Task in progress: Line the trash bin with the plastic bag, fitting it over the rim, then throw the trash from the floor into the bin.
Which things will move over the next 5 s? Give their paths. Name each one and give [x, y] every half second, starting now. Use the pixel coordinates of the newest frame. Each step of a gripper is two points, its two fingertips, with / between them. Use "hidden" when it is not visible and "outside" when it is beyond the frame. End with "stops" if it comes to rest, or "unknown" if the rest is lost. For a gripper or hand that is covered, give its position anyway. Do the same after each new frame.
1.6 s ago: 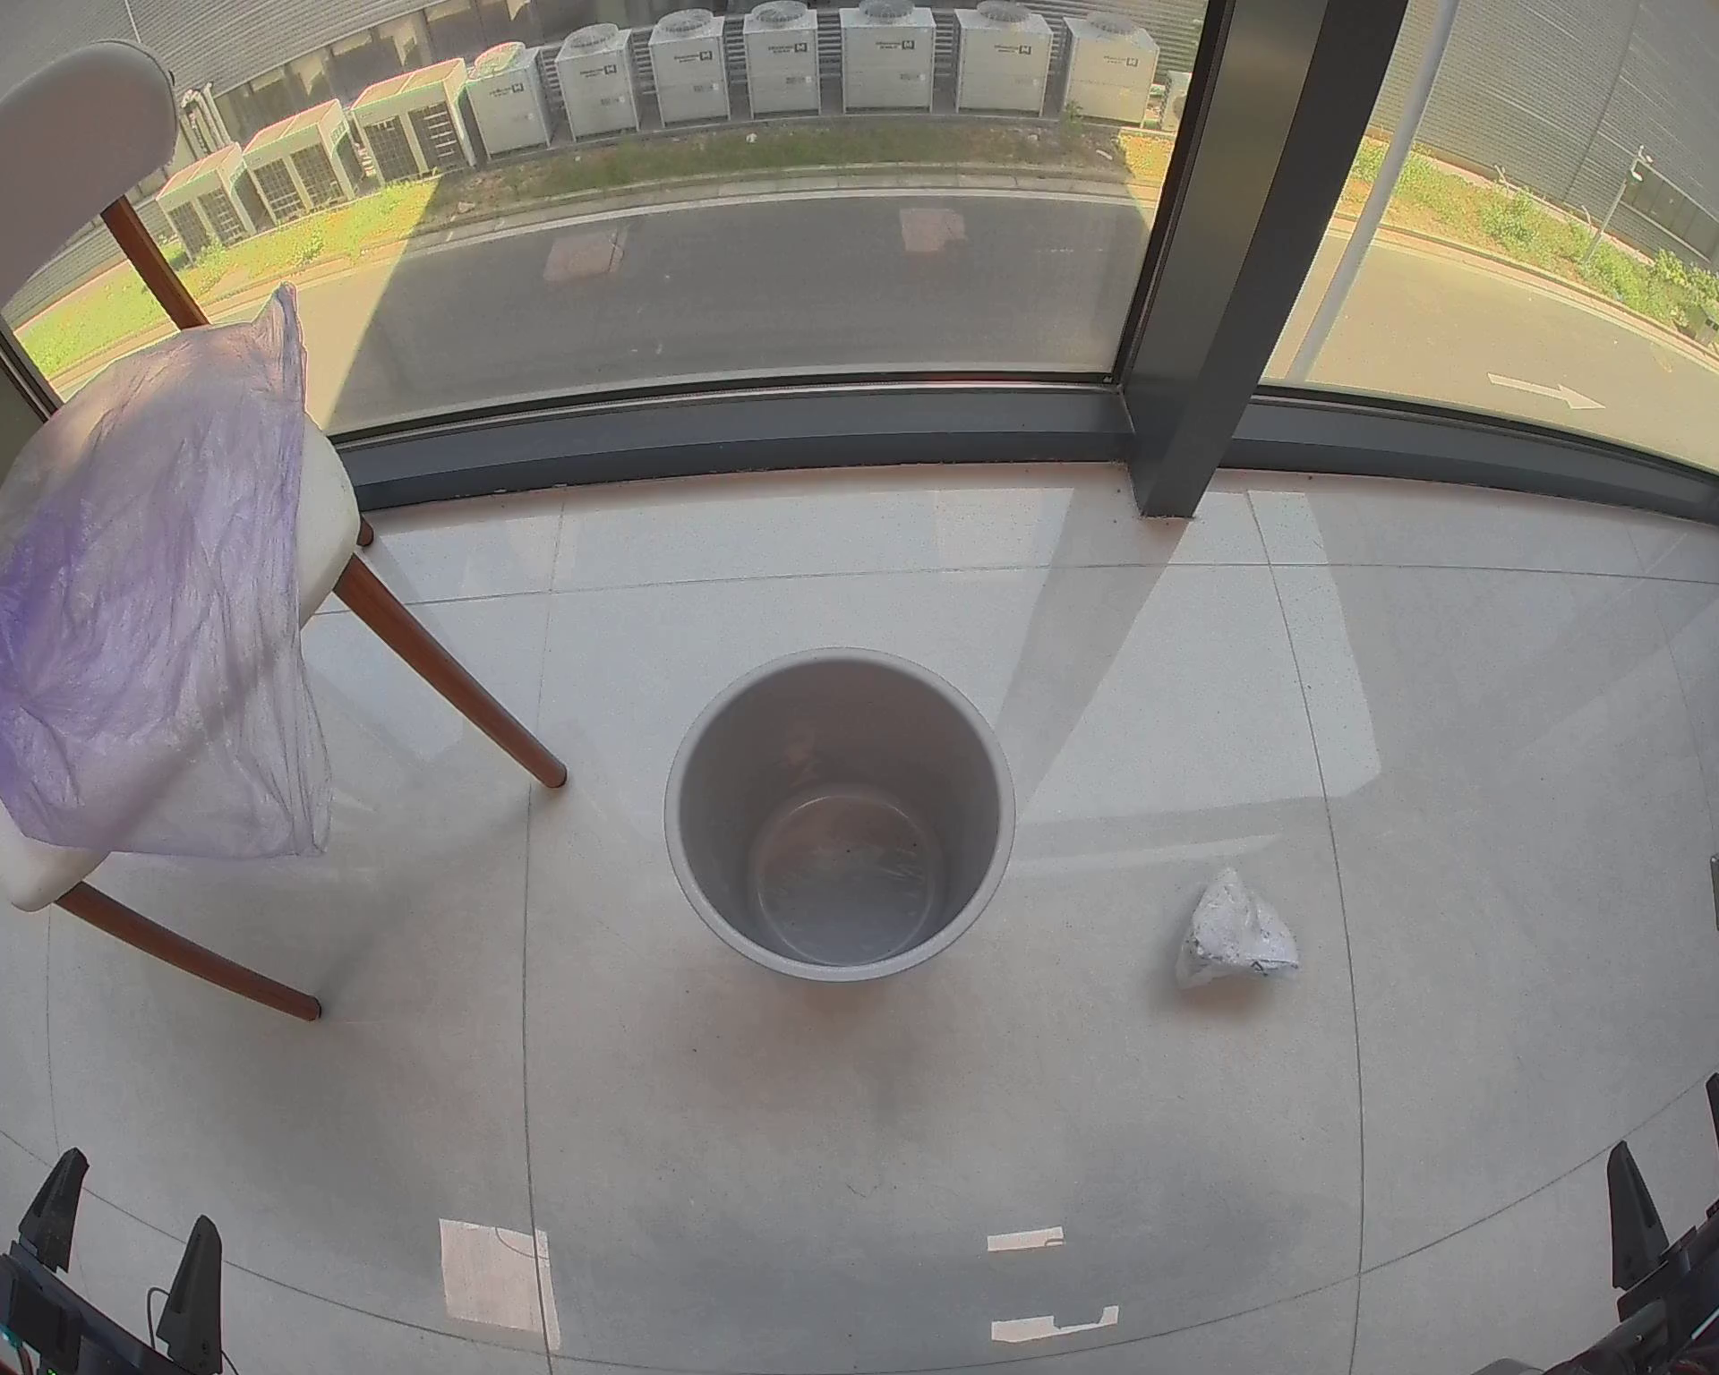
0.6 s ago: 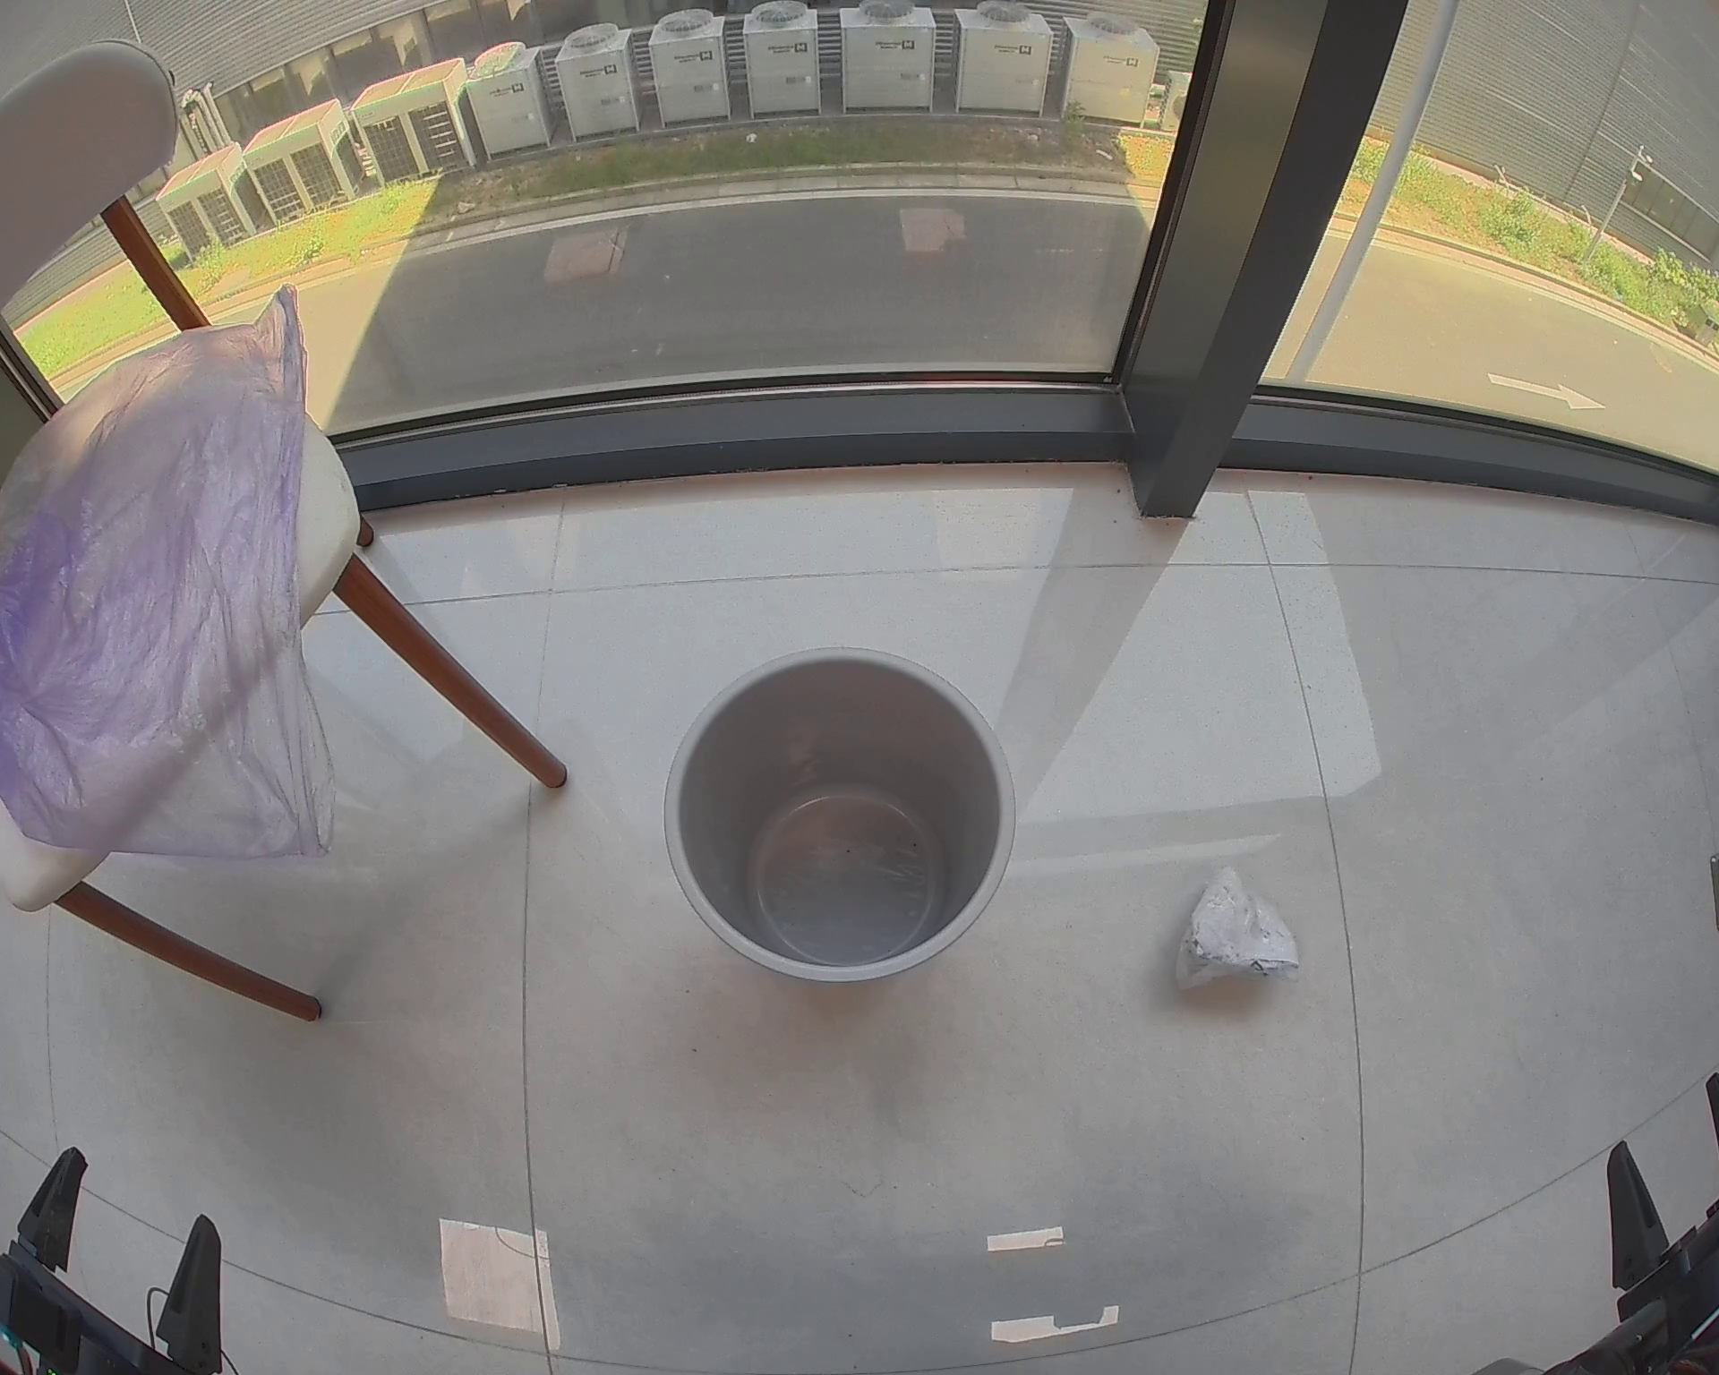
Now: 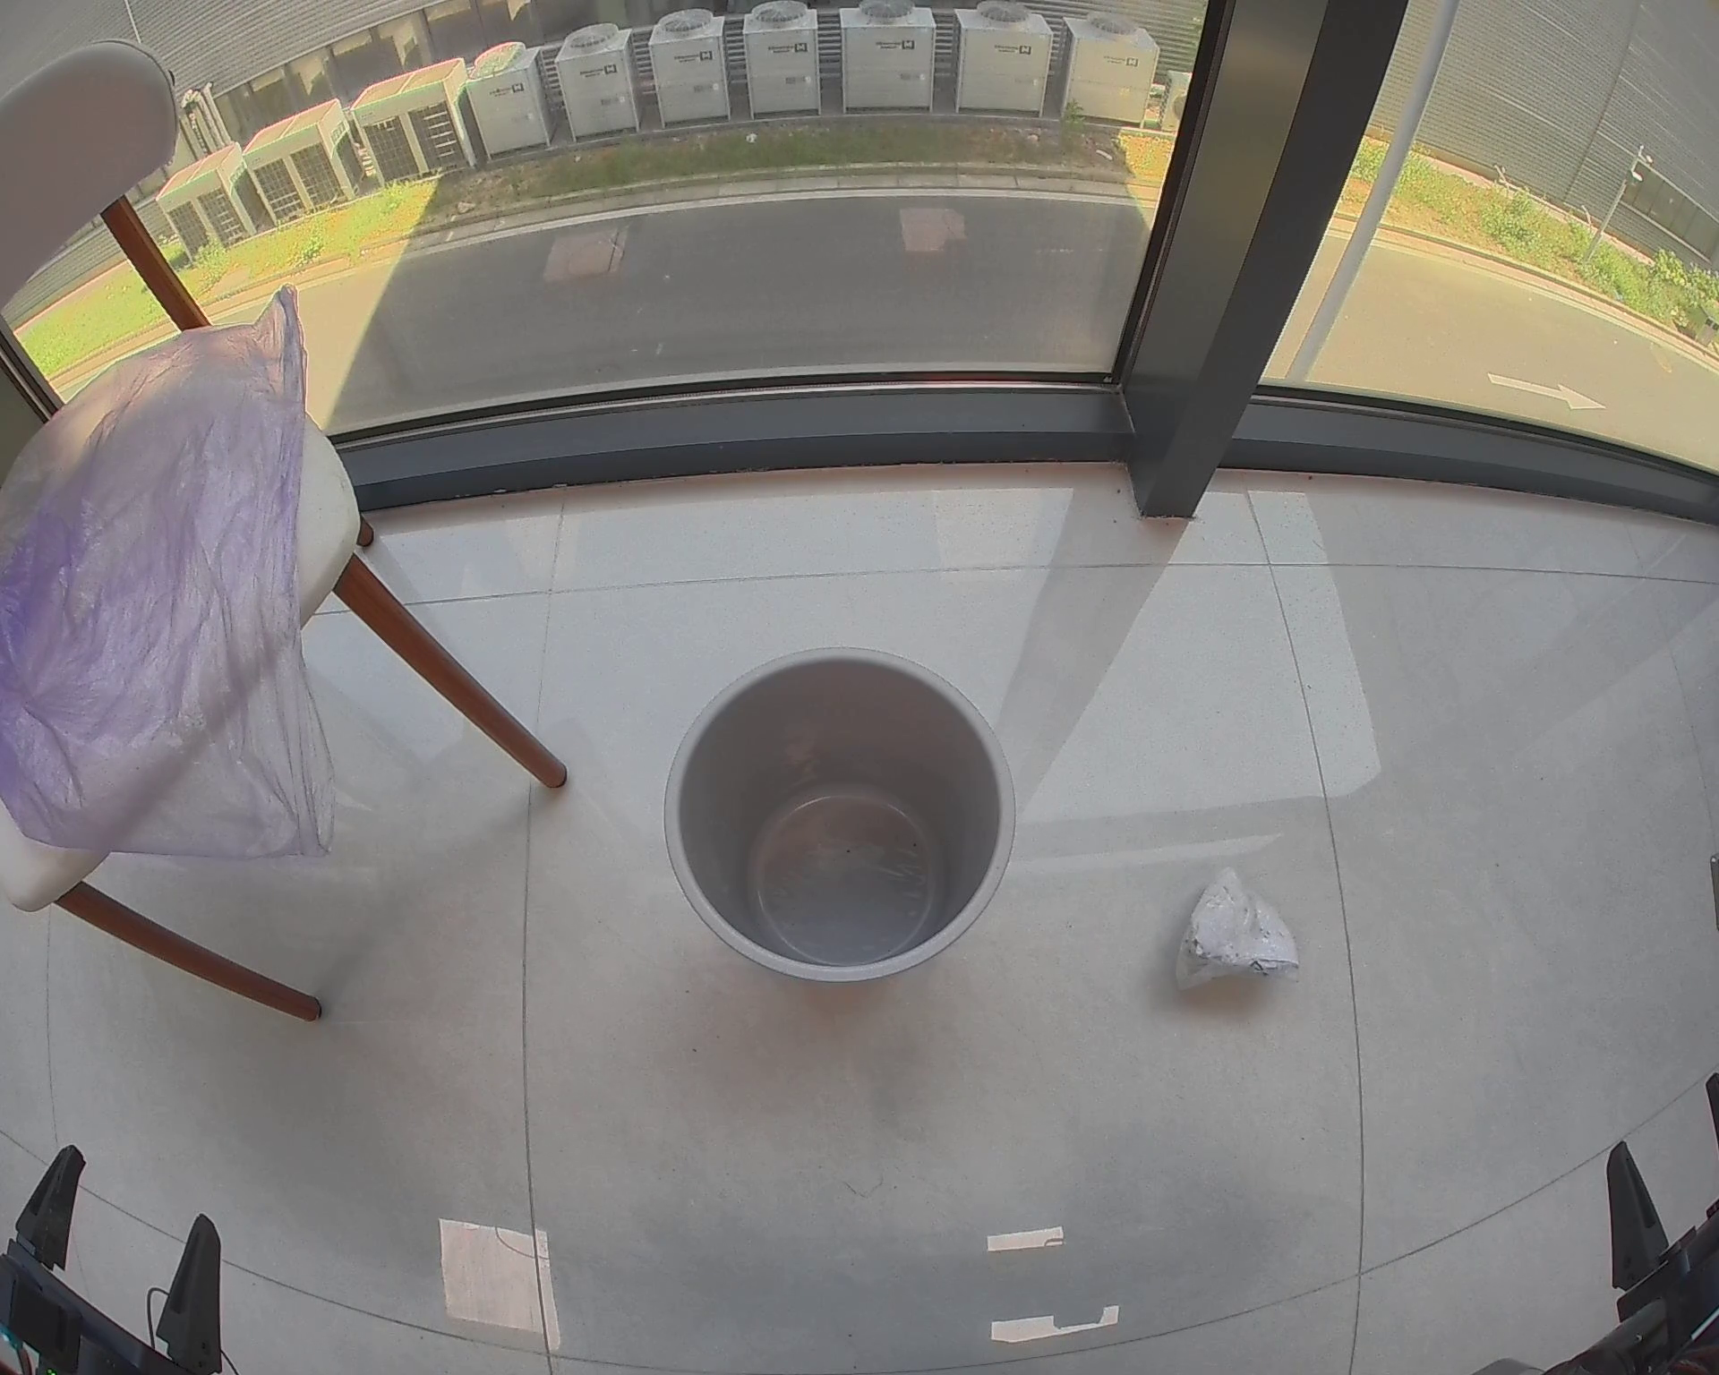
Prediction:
purple plastic bag: [161, 596] [161, 596] [161, 596] [161, 596] [161, 596] [161, 596] [160, 596] [156, 596] [134, 596] [219, 573] [369, 557]
robot's left gripper: [75, 1154]/[201, 1215] [66, 1145]/[191, 1207] outside/[81, 1108] outside/[93, 772] [88, 606]/[218, 595] [168, 548]/[295, 533] [218, 531]/[341, 516] [238, 549]/[250, 547] [165, 488]/[174, 485] [229, 438]/[235, 436] [412, 348]/[417, 348]

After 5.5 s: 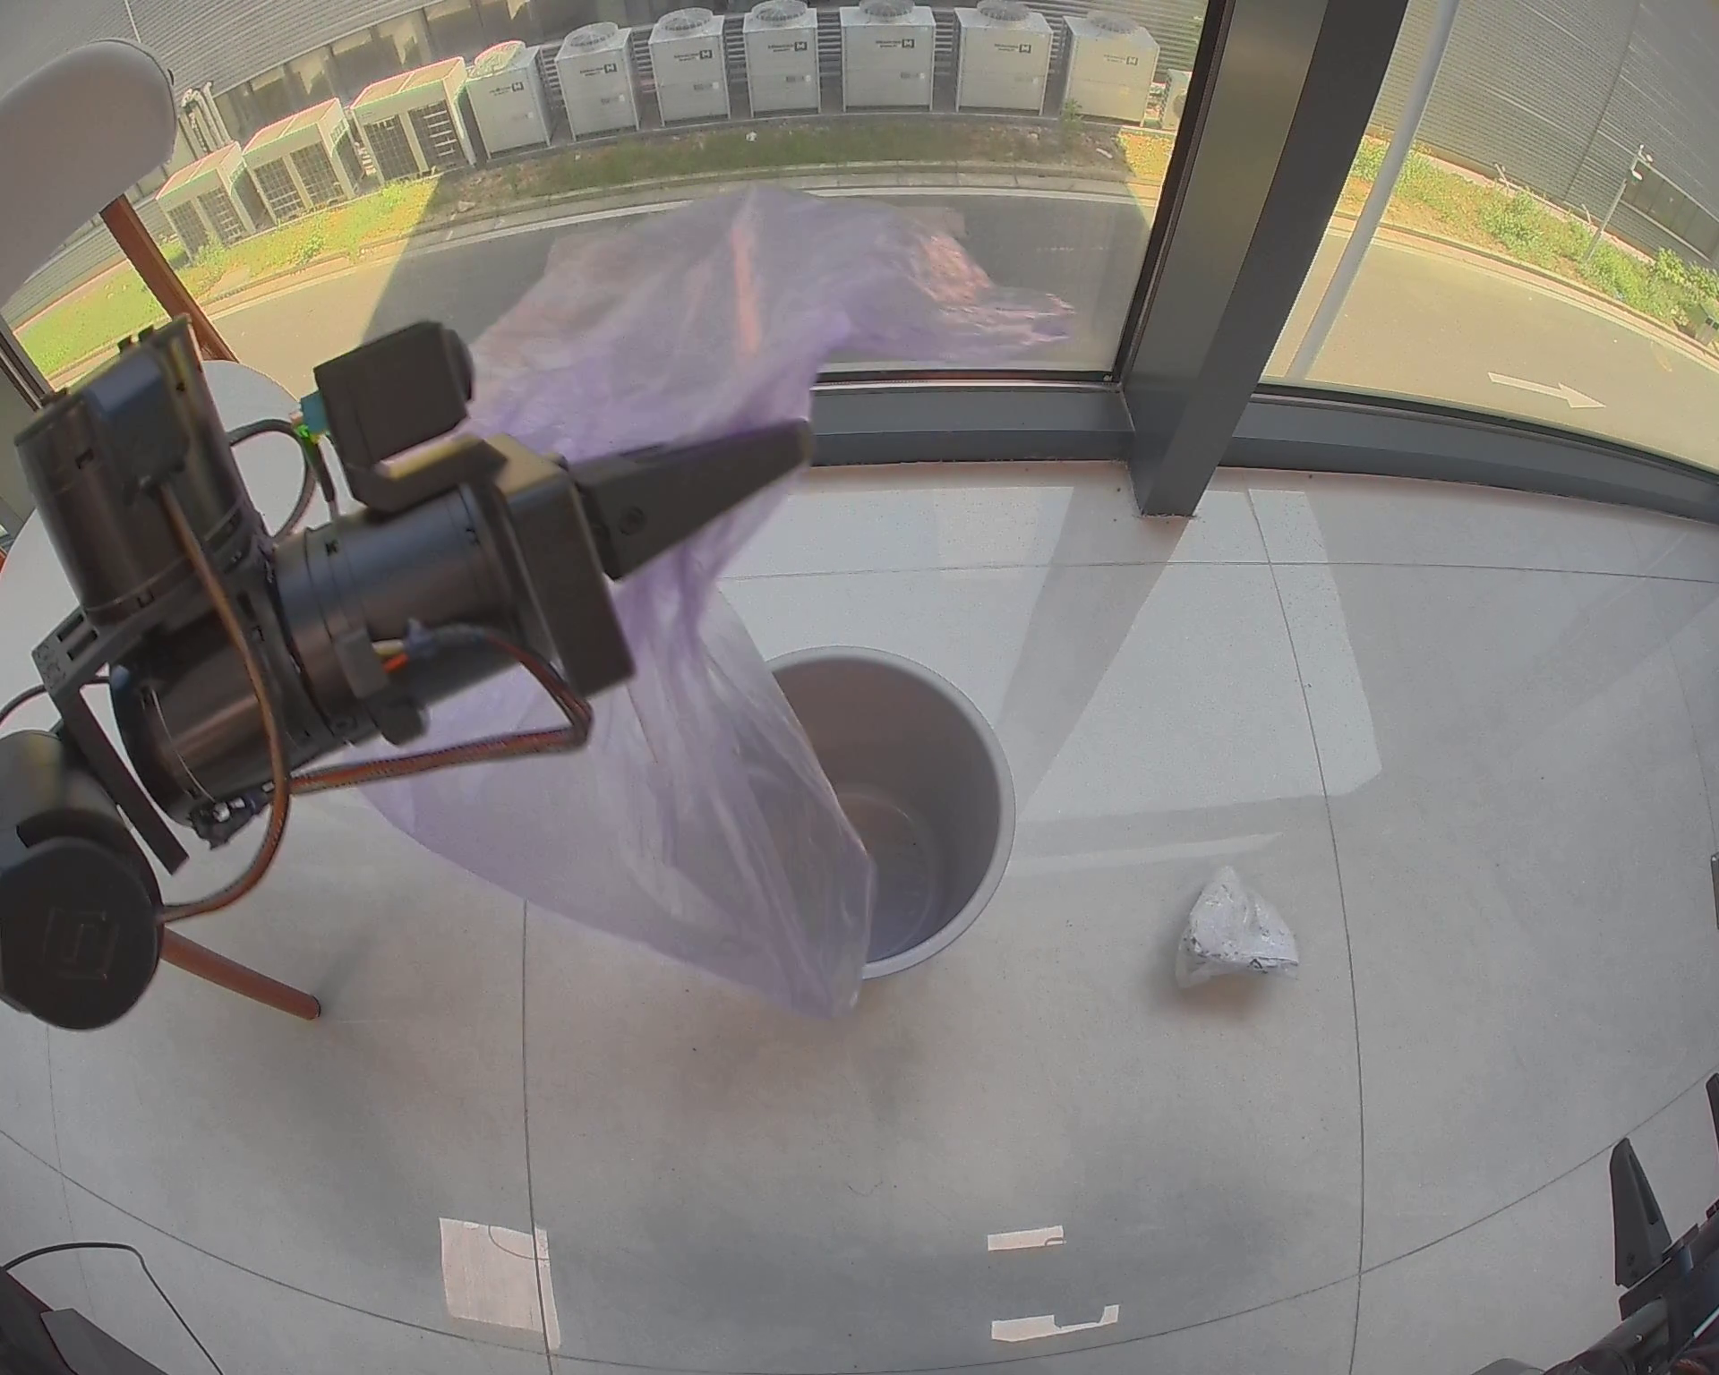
purple plastic bag: [671, 591] [819, 739] [886, 739] [846, 658] [859, 725] [859, 755] [859, 778] stops
robot's left gripper: [789, 436]/[798, 437] [863, 587]/[872, 590] [798, 567]/[805, 569] [697, 505]/[704, 506] [765, 626]/[773, 629] [769, 769]/[776, 772] [765, 764]/[773, 767] [759, 755]/[767, 758] stops
robot's right gripper: [1623, 1148]/[1711, 1089] [1623, 1147]/[1711, 1088] [1624, 1147]/[1711, 1088] [1623, 1147]/[1711, 1089] [1621, 1150]/[1710, 1088] [1691, 1087]/outside [1662, 784]/[1699, 765] [1250, 593]/[1335, 663] [921, 602]/[1027, 701] [936, 599]/[1047, 702] [976, 517]/[1080, 633]

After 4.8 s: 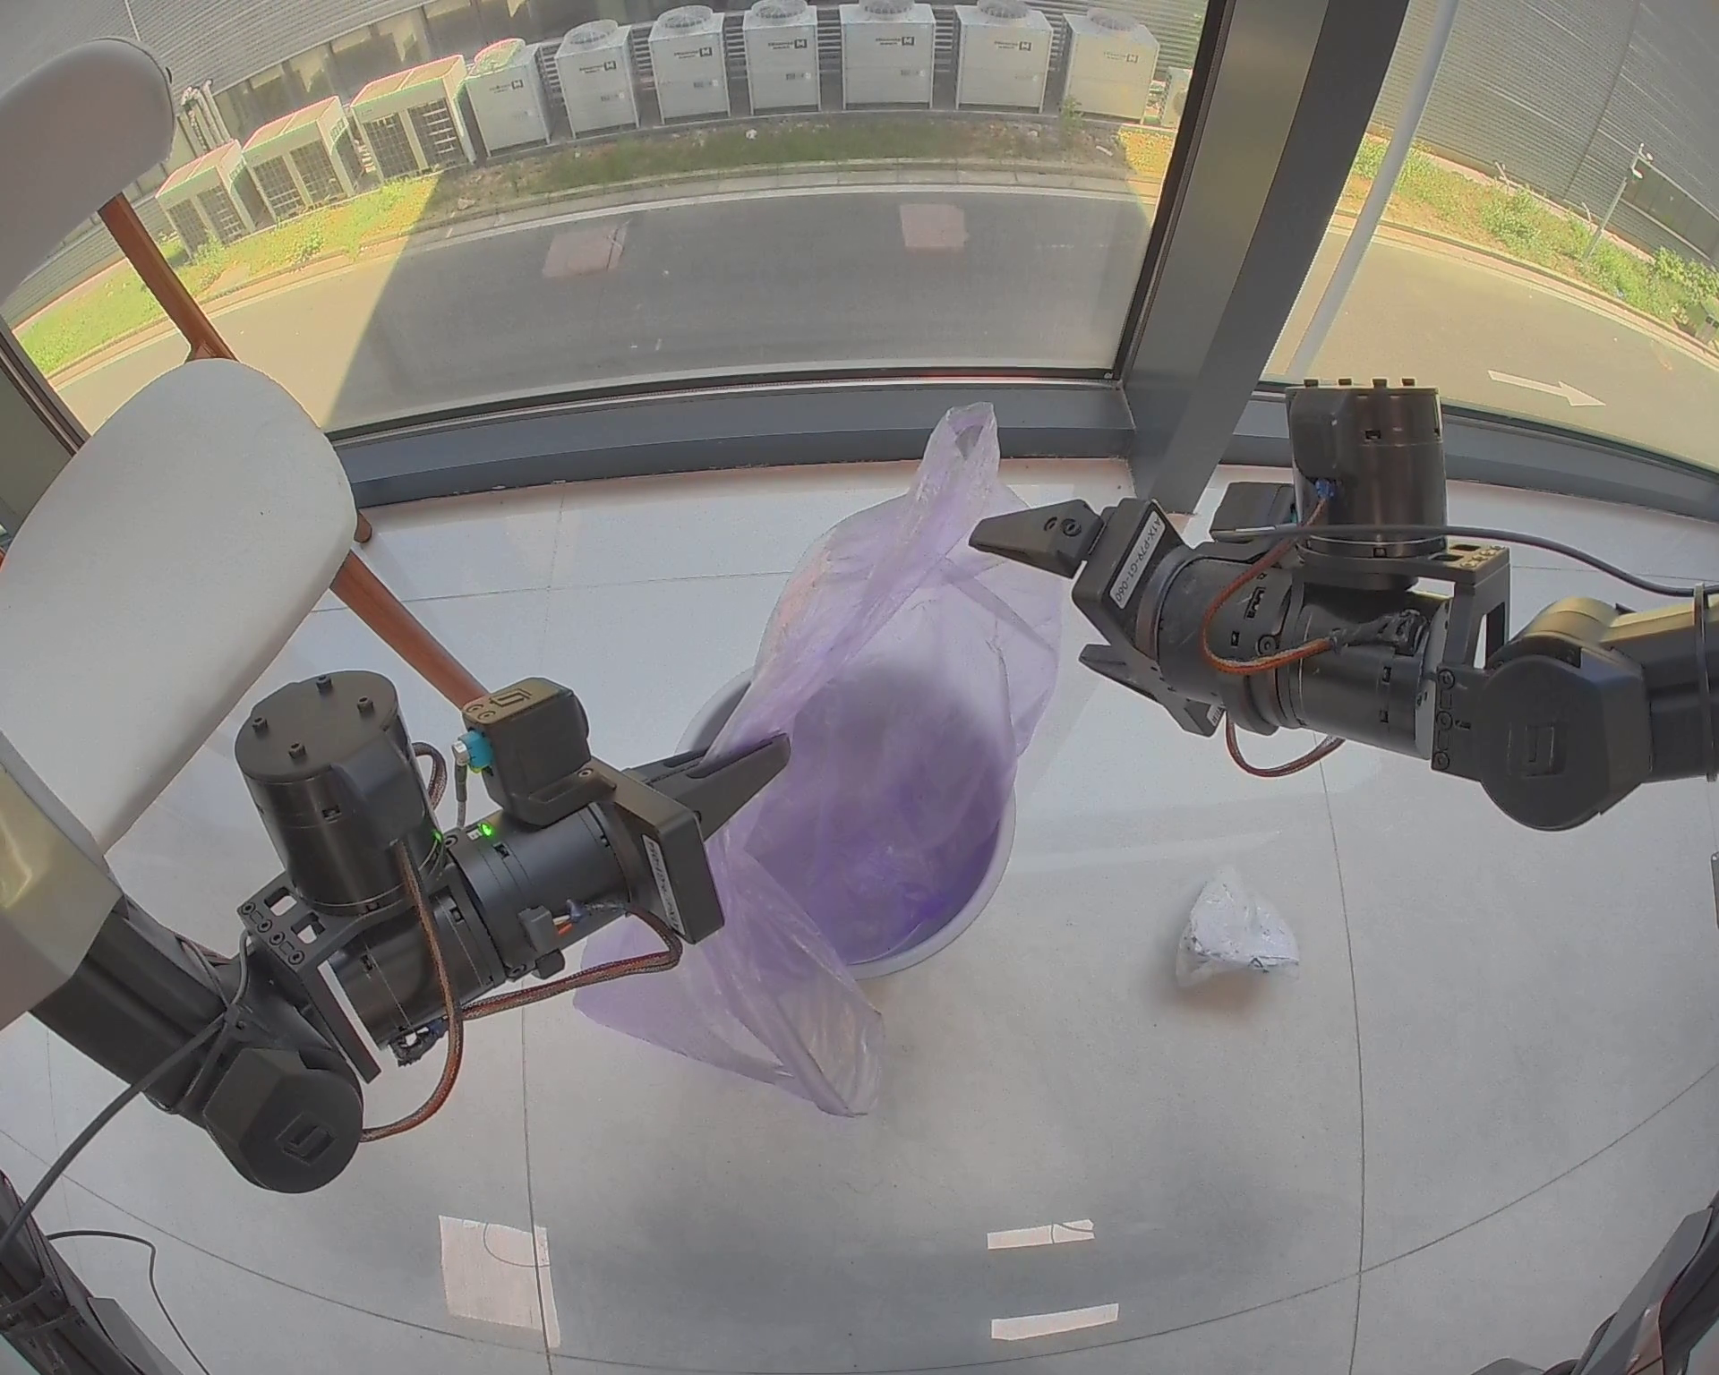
purple plastic bag: [859, 776] [859, 779] [859, 779] [862, 787] [859, 798] [862, 793] [856, 792] [843, 786] [839, 786] [836, 788] [823, 793]
robot's left gripper: [766, 739]/[774, 742] [767, 744]/[774, 747] [766, 738]/[774, 741] [790, 757]/[798, 760] [779, 753]/[787, 755] [743, 755]/[796, 771] [637, 720]/[777, 733] [588, 714]/[720, 713] [587, 725]/[717, 724] [682, 755]/[692, 755] [598, 646]/[604, 645]
robot's right gripper: [980, 540]/[1086, 653] [943, 494]/[1047, 606] [929, 530]/[1033, 635] [884, 530]/[990, 629] [943, 612]/[948, 617] [948, 610]/[953, 615] [960, 619]/[965, 624] [964, 626]/[969, 630] [965, 626]/[970, 631] [976, 636]/[982, 640] [1054, 711]/[1060, 714]

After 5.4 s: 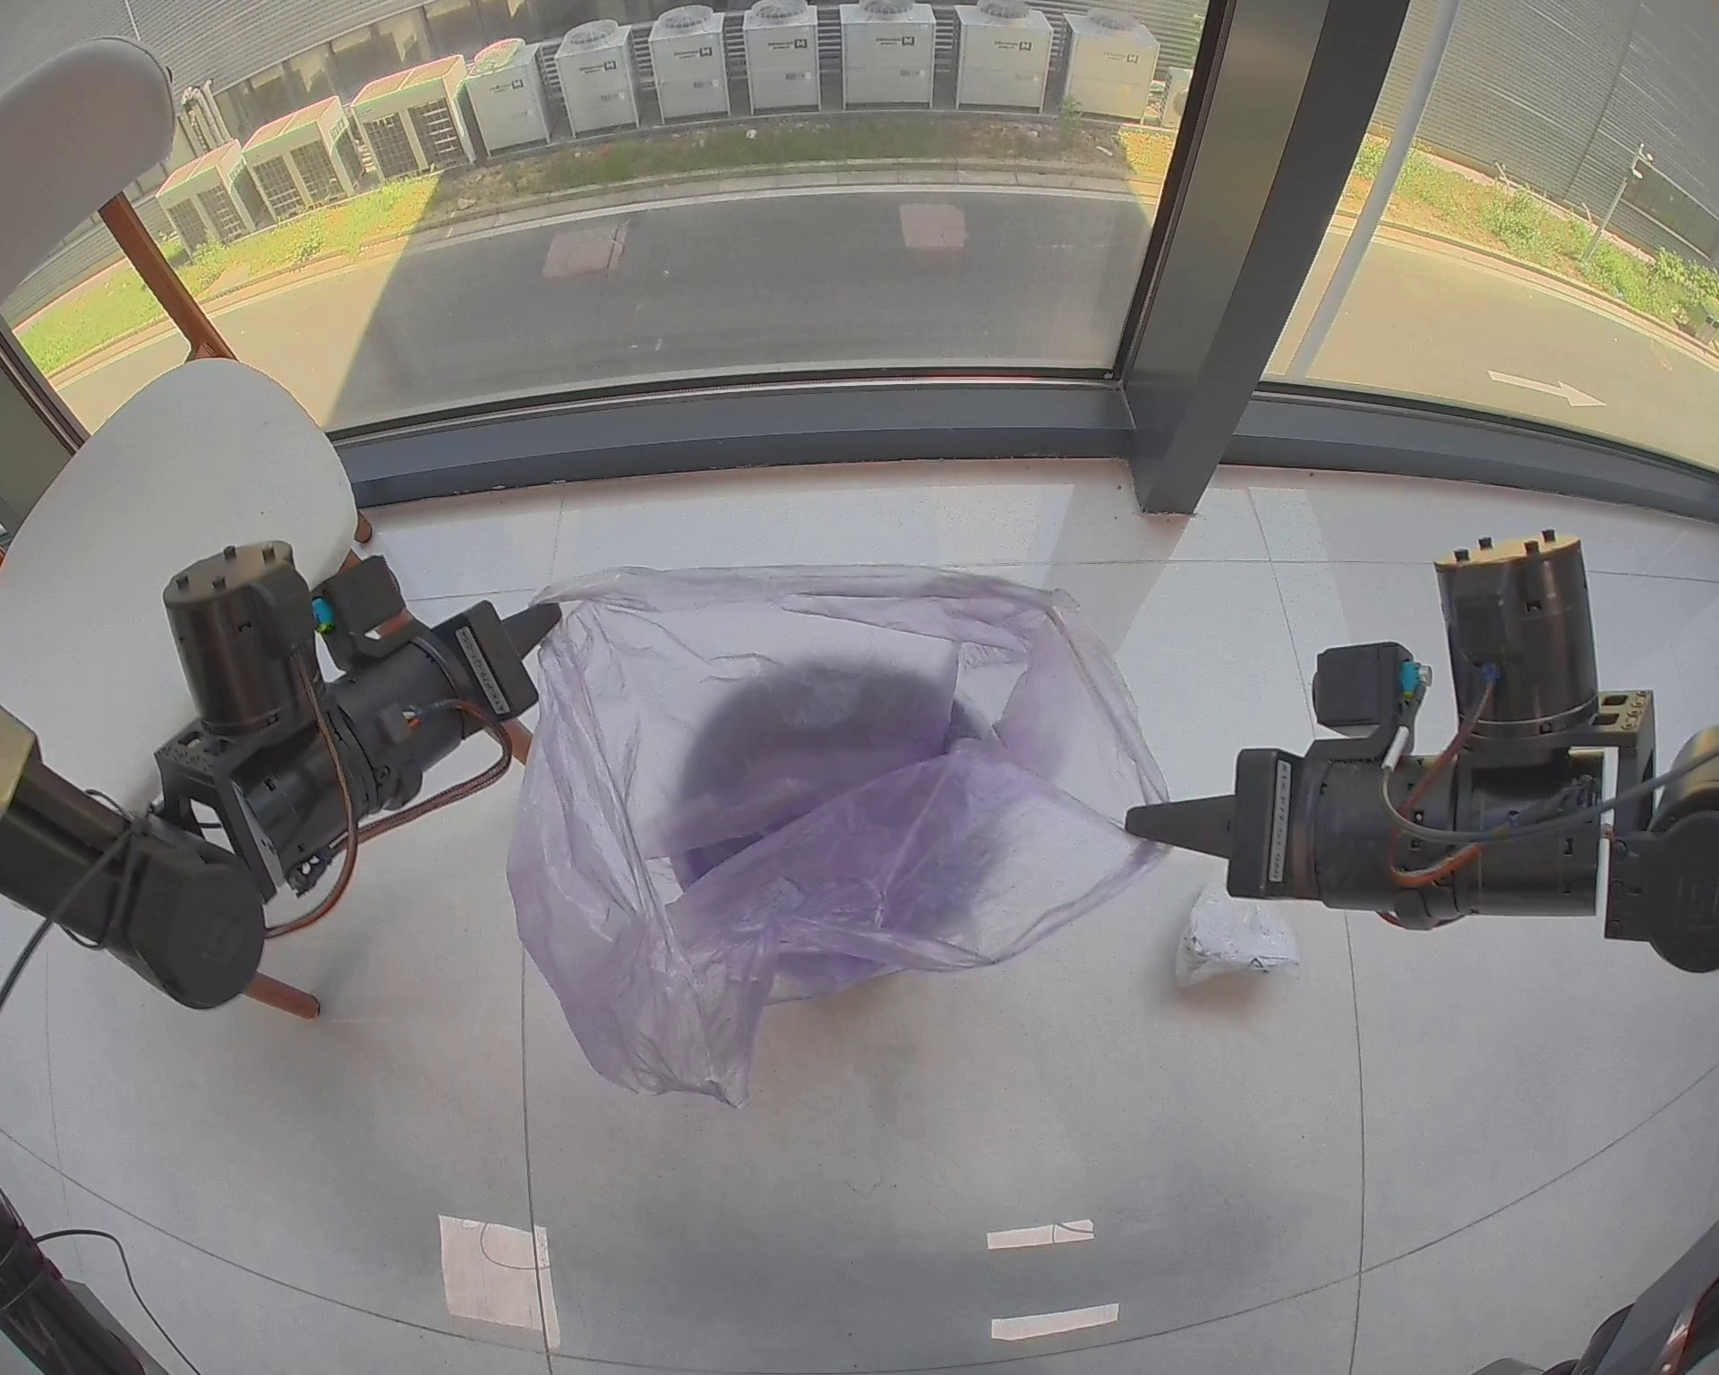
purple plastic bag: [814, 798] [814, 819] [811, 835] [835, 940] [873, 1088] [843, 1074] [833, 1015] [894, 981] [899, 980] [869, 975] [865, 959]
robot's left gripper: [542, 611]/[547, 608] [520, 545]/[526, 542] [534, 532]/[539, 529] [570, 645]/[576, 643] [634, 994]/[640, 995] [630, 933]/[637, 932] [635, 804]/[641, 801] [763, 767]/[770, 764] [777, 765]/[782, 762] [684, 776]/[689, 773] [680, 728]/[686, 725]
robot's right gripper: [1137, 828]/[1142, 829] [1220, 947]/[1224, 946] [1211, 948]/[1215, 947] [1216, 985]/[1221, 984] [1229, 1143]/[1234, 1140] [1144, 1119]/[1149, 1116] [1102, 1044]/[1107, 1042] [1201, 952]/[1206, 952] [1190, 935]/[1195, 935] [1117, 944]/[1123, 943] [1082, 908]/[1191, 913]

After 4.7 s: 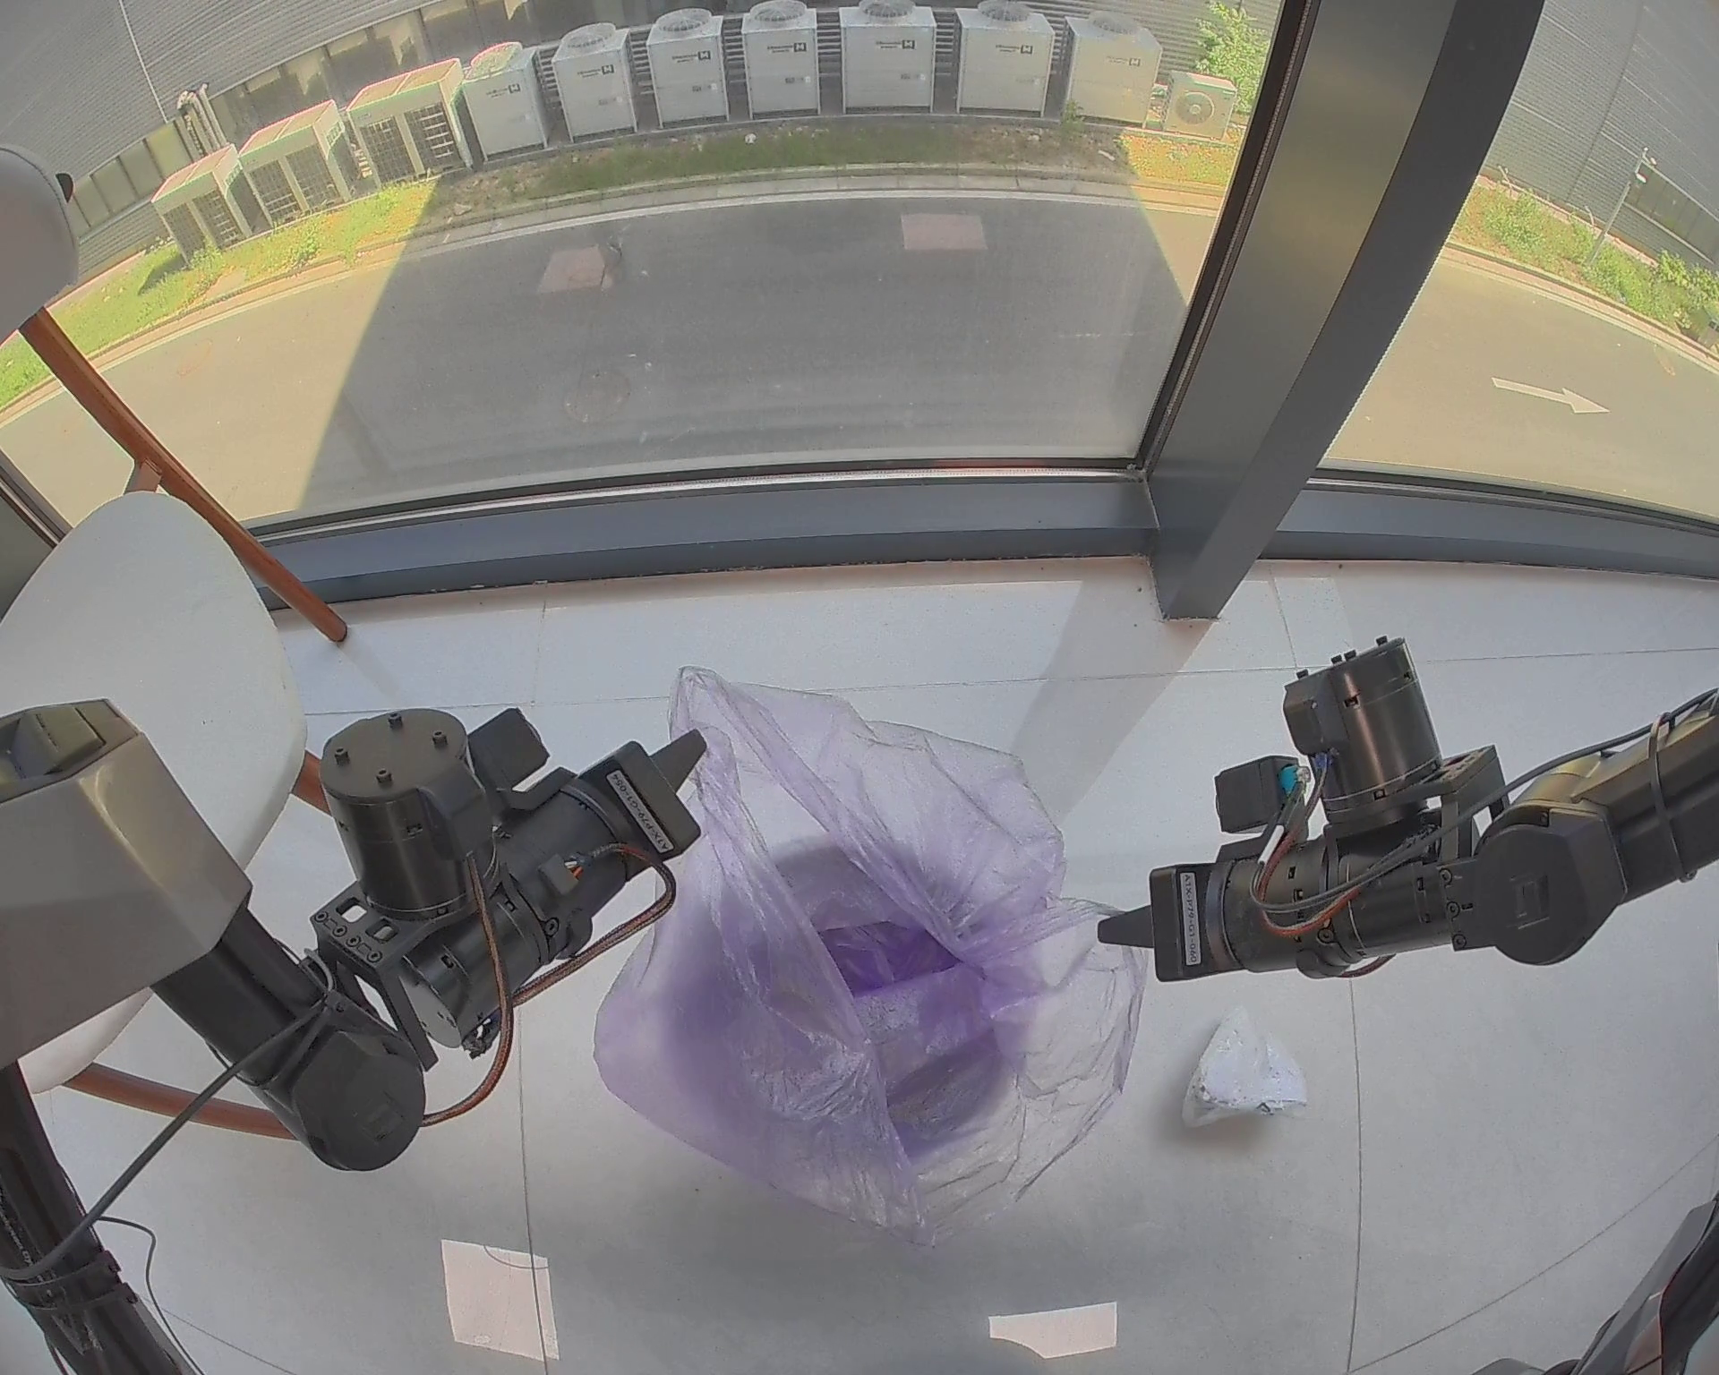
purple plastic bag: [857, 967] [870, 953] [868, 935] [868, 930] [865, 929] [878, 921] [896, 921] [894, 931] [888, 943] [889, 962] [885, 967]
robot's left gripper: [683, 745]/[689, 741] [678, 723]/[683, 720] [690, 694]/[696, 691] [695, 675]/[700, 672] [696, 669]/[702, 666] [692, 668]/[697, 665] [684, 695]/[690, 692] [673, 722]/[679, 719] [662, 734]/[668, 731] [687, 791]/[693, 790] [660, 814]/[666, 814]
robot's right gripper: [1106, 935]/[1114, 934] [1083, 915]/[1200, 918] [876, 1181]/[1011, 1108] [669, 1135]/[675, 1133] [582, 1084]/[590, 1083] [693, 1036]/[700, 1035] [815, 1009]/[821, 1008] [799, 1015]/[805, 1014] [766, 970]/[773, 970] [924, 980]/[932, 979] [1205, 811]/[1210, 812]

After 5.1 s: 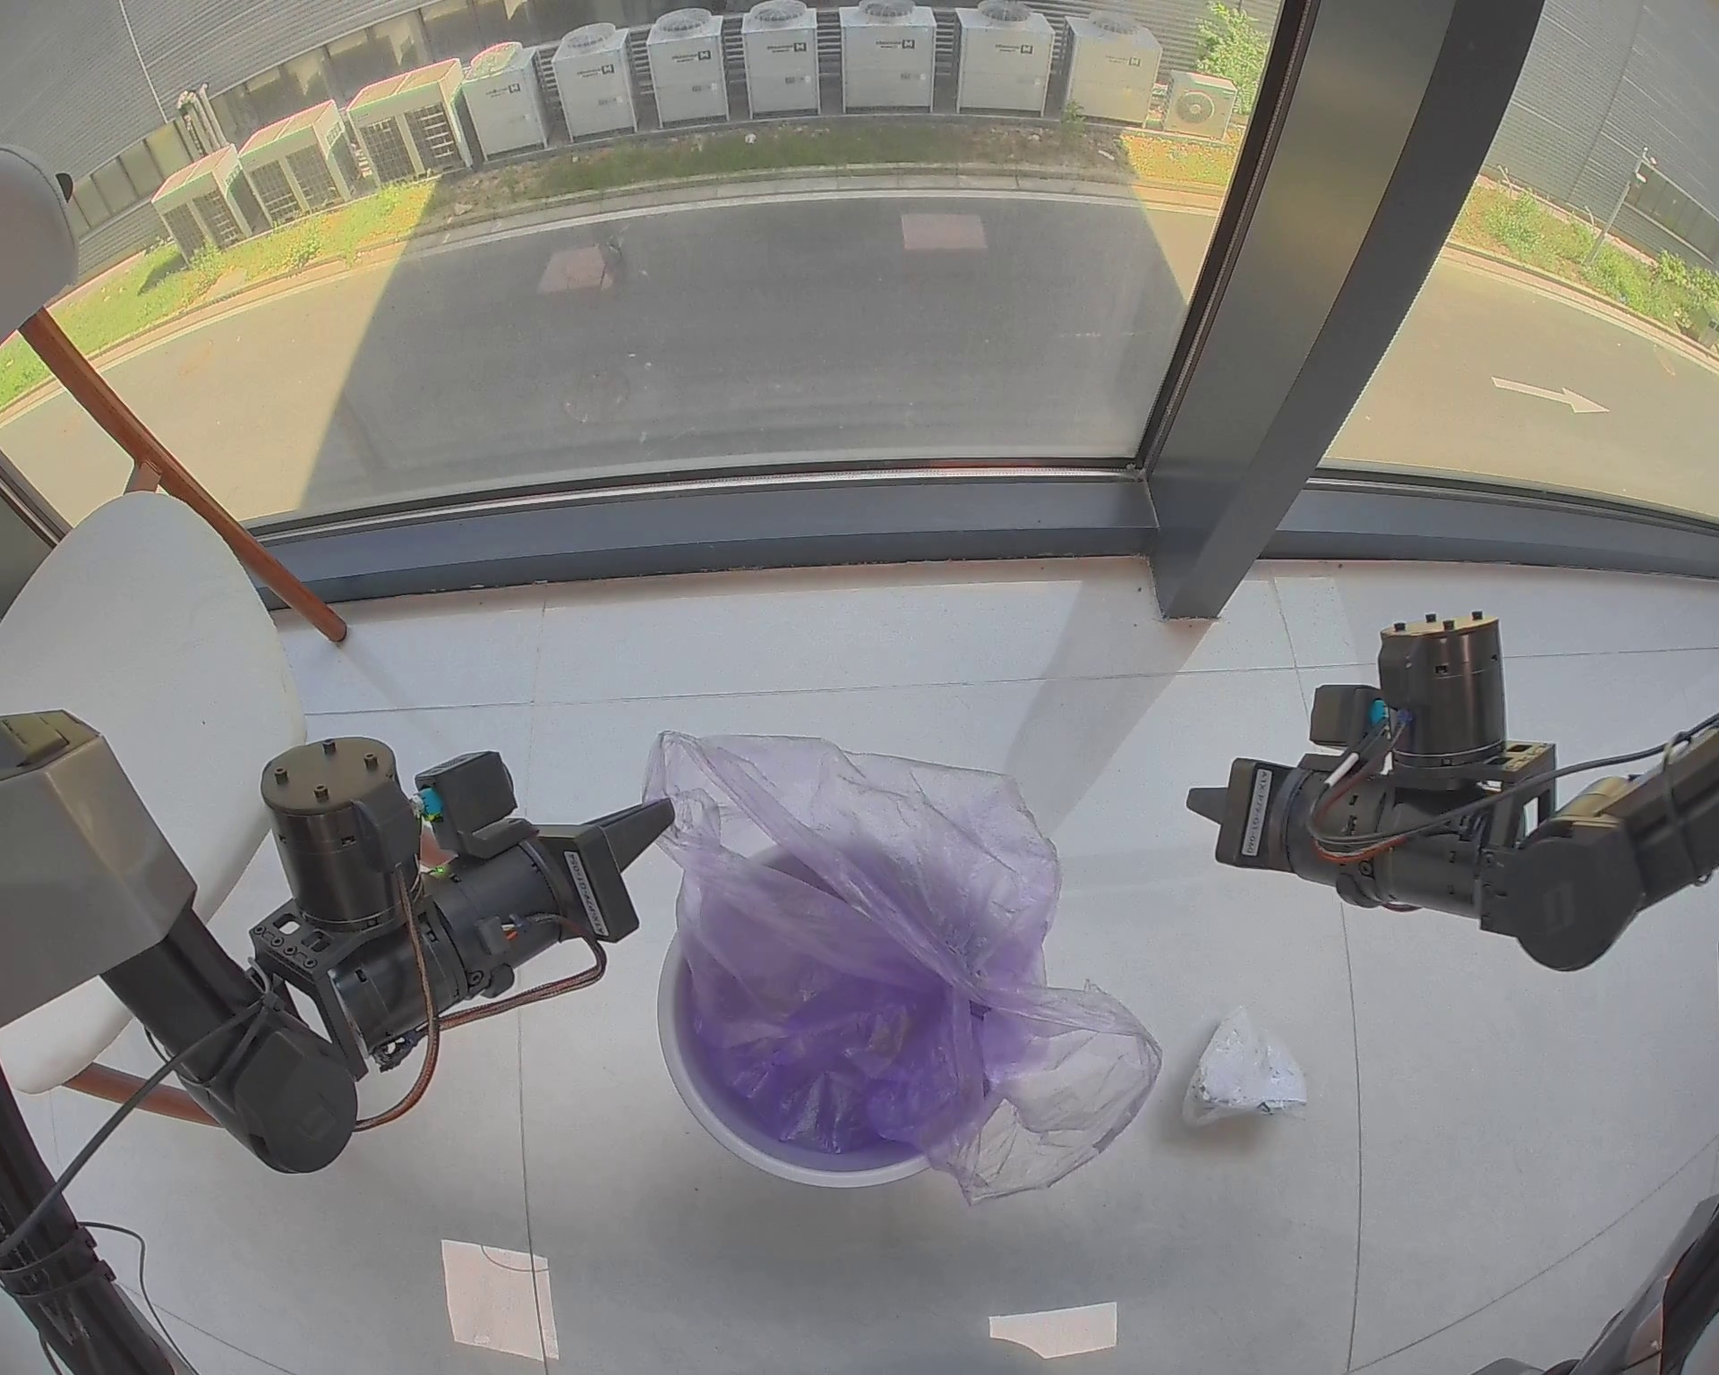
purple plastic bag: [884, 967] [870, 958] [852, 961] [825, 959] [818, 979] [826, 987] [806, 994] [810, 1003] stops
robot's left gripper: [654, 808]/[660, 808] [633, 785]/[639, 785] [628, 784]/[634, 784] [622, 787]/[627, 786] [586, 835]/[591, 834] [577, 848]/[583, 848] [577, 850]/[583, 850] [574, 862]/[579, 862] [569, 885]/[574, 884] [587, 891]/[593, 890] [600, 890]/[606, 889]
robot's right gripper: [1193, 800]/[1198, 801] [1023, 970]/[1028, 969] [907, 1012]/[912, 1011] [835, 989]/[841, 987] [977, 1122]/[982, 1119] [1034, 867]/[1039, 867] [878, 927]/[884, 926] [810, 973]/[816, 972] [863, 867]/[869, 867] [1017, 1012]/[1055, 993] [951, 1094]/[1048, 979]

